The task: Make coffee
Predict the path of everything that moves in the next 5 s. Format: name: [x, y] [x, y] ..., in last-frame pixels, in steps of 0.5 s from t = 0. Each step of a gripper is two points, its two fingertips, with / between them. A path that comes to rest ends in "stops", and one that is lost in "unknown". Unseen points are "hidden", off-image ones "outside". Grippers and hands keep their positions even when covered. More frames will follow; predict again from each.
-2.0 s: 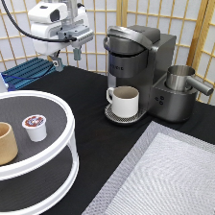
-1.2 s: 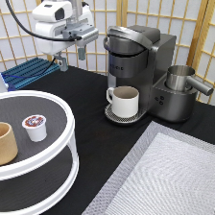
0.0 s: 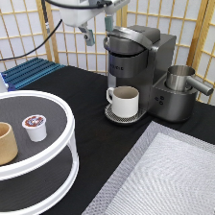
coffee machine lid with silver handle: [129, 41] [129, 41] [129, 41] [129, 37] [131, 30] [132, 25] [134, 23] stops

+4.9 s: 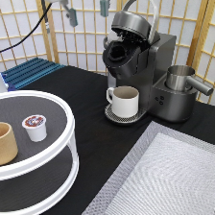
gripper: outside outside outside outside outside outside/[11, 5] [13, 1]/[6, 15] [17, 11]/[12, 26] [21, 13]/[17, 29] stops

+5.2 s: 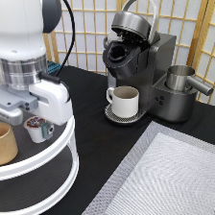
white coffee pod: [37, 129] [35, 128] [35, 128] [33, 126] [47, 97] [73, 66] [102, 38] [111, 29] [113, 32] [113, 36] [114, 40]
gripper: [23, 16]/[19, 32] [25, 18]/[22, 34] [25, 18]/[23, 34] [22, 18]/[21, 27] outside/[28, 7] outside outside outside outside outside outside

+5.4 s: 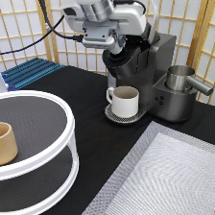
white coffee pod: [115, 44] [115, 47] [116, 49] [119, 49] stops
gripper: outside outside outside/[132, 1] outside/[139, 4] outside/[140, 5] outside/[143, 11] outside/[135, 7] outside outside outside outside

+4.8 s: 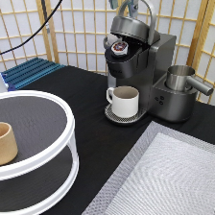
white coffee pod: [120, 49] [120, 49] [120, 49] [122, 49] [124, 49] [125, 50] [125, 50] [125, 50] [125, 50] hidden hidden
coffee machine lid with silver handle: [133, 25] [133, 25] [133, 25] [132, 27] [130, 32] [130, 34] [130, 33] [130, 33] [130, 33] [130, 35] [129, 38]
gripper: outside outside outside outside outside outside/[132, 3] outside outside outside outside outside

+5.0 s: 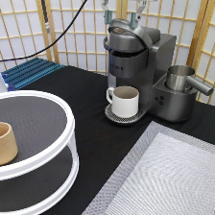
coffee machine lid with silver handle: [129, 38] [129, 41] [129, 43] [128, 44] stops
gripper: outside outside outside/[135, 2] [132, 0]/[133, 17] [130, 3]/[130, 19] [118, 17]/[115, 32] [115, 2]/[113, 18] outside outside outside outside

